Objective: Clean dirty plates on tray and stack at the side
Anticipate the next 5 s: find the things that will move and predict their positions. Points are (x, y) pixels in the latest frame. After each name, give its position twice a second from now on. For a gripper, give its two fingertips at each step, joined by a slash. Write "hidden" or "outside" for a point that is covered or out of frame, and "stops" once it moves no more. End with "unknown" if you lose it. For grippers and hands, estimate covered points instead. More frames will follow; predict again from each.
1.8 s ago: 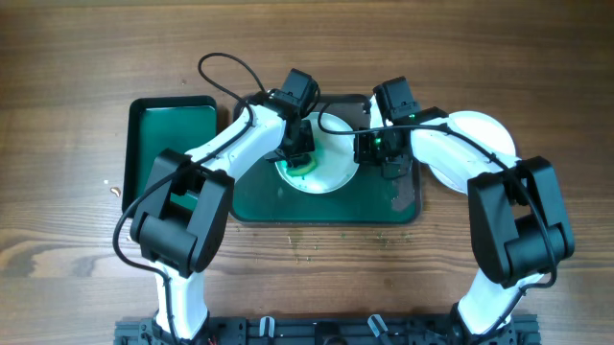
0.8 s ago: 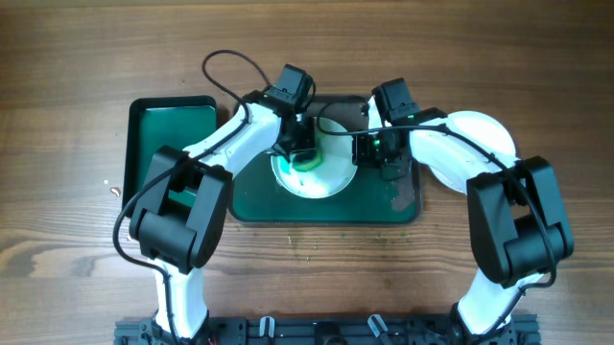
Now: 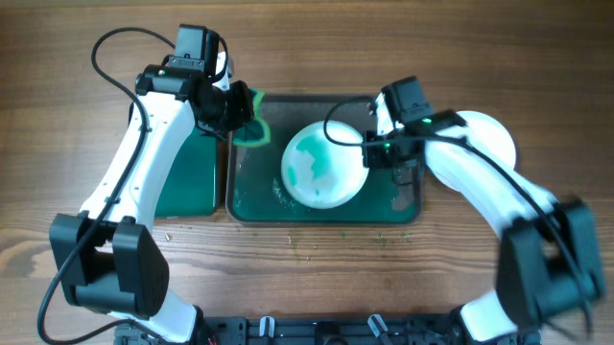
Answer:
white plate: (324, 165) (342, 146) (329, 149) (309, 160) (308, 163) (310, 160) (312, 154) stops
green sponge: (252, 120) (253, 121) (252, 121) (252, 121) (254, 128) (263, 141) (285, 151) (314, 163) (299, 158) (288, 154) (289, 153)
robot's left gripper: (249, 117)/(249, 117) (249, 118)/(249, 118) (249, 118)/(249, 118) (247, 118)/(247, 118) (252, 123)/(252, 123) (257, 132)/(257, 132) (284, 140)/(284, 140) (325, 166)/(325, 166) (289, 153)/(289, 153) (315, 146)/(315, 146) (286, 148)/(286, 148)
robot's right gripper: (366, 155)/(367, 155) (401, 127)/(402, 127) (376, 136)/(376, 136) (341, 164)/(353, 165) (347, 143)/(362, 141) (346, 144)/(348, 144) (351, 154)/(352, 154) stops

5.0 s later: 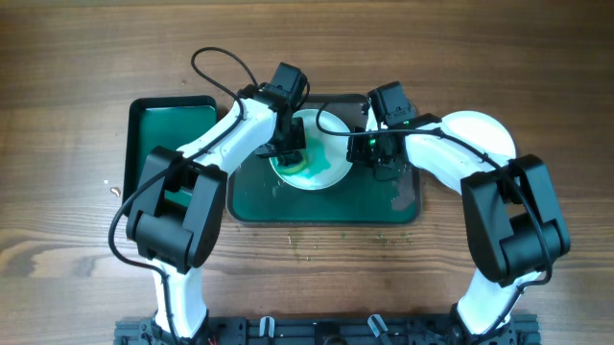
white plate: (311, 149) (316, 167) (346, 146) (364, 118) (373, 119) (404, 137) (470, 151) stops
green sponge: (292, 155) (254, 121) (254, 122) (254, 122) (254, 122) (254, 122) (254, 122) (177, 141) (174, 169) stops
robot's left gripper: (286, 149)/(286, 149) (252, 109)/(252, 109) (252, 110)/(252, 110) (252, 110)/(252, 110) (252, 110)/(252, 110) (252, 110)/(252, 110) (252, 110)/(252, 110) (177, 131)/(177, 131) (160, 159)/(184, 153) (141, 110)/(193, 97) (142, 110)/(194, 97)
robot's right gripper: (350, 155)/(351, 155) (356, 166)/(357, 166) (392, 139)/(392, 139) (399, 119)/(400, 119) (387, 130)/(388, 130) (498, 144)/(498, 144) (507, 161)/(521, 177) (427, 146)/(458, 158) (427, 147)/(463, 158) (472, 161)/(530, 167) (487, 168)/(553, 166)

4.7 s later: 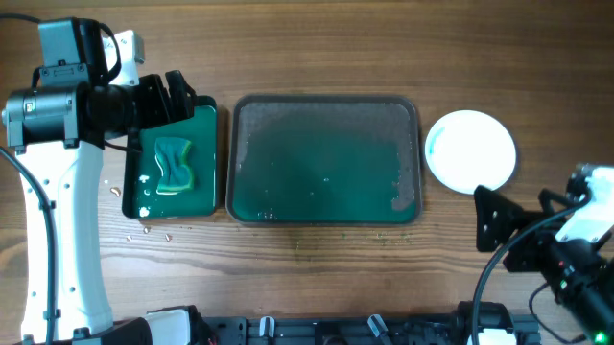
robot's left gripper: (142, 110)/(193, 97) (143, 110)/(194, 97) (143, 110)/(194, 97) (143, 110)/(194, 97) (143, 110)/(194, 97) (149, 113)/(204, 105) (165, 165)/(219, 172) (165, 180)/(217, 182) stops
robot's right gripper: (479, 186)/(540, 189) (470, 164)/(535, 156) (431, 176)/(481, 165) (418, 186)/(467, 171) stops

